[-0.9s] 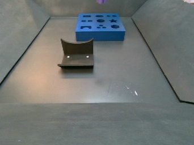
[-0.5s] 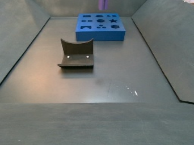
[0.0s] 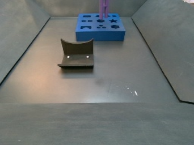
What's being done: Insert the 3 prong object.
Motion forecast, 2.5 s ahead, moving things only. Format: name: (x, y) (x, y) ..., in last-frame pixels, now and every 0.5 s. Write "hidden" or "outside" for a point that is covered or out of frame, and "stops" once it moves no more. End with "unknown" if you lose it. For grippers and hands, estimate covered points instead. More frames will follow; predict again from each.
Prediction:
purple three-prong object: (104, 8) (102, 11) (101, 13) (101, 14) (100, 15) (100, 15)

